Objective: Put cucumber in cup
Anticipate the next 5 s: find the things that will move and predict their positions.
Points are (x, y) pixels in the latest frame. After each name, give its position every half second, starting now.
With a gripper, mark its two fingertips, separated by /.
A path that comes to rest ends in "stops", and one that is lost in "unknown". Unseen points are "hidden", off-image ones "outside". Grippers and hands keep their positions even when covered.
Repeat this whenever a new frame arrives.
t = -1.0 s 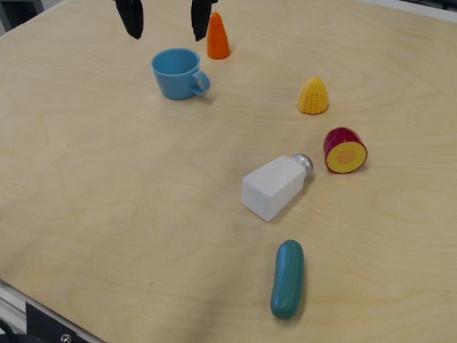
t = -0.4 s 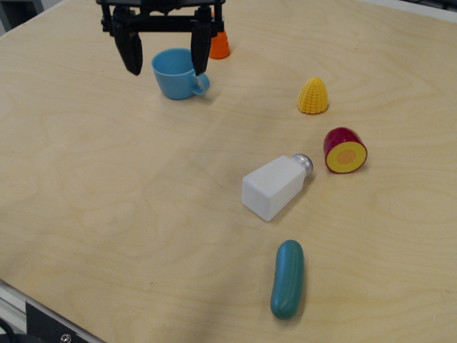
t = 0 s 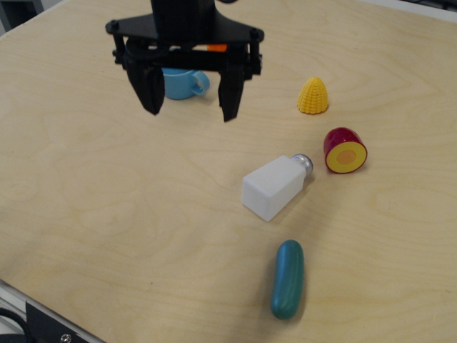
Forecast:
green toy cucumber: (288, 279) (288, 279) (288, 279) (288, 279) (289, 279) (275, 215) (261, 151) (211, 97) (179, 52) (170, 43) (162, 34)
black robot gripper: (154, 114)/(228, 121) (217, 199)/(292, 212) (243, 252)/(311, 269) (258, 266)/(324, 285) (273, 276)/(325, 292) (259, 213)/(305, 222) (245, 150)/(284, 153) (195, 100)/(229, 100) (163, 56)/(193, 54) (155, 46)/(183, 44) (148, 37)/(174, 33)

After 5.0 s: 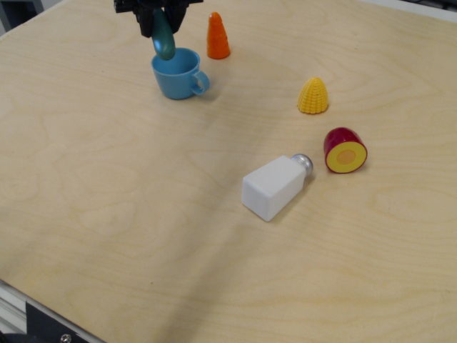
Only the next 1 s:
green toy cucumber: (162, 34) (166, 42) (173, 62)
black robot gripper: (148, 37)/(174, 33) (149, 41)/(178, 37) (146, 49)/(191, 41)

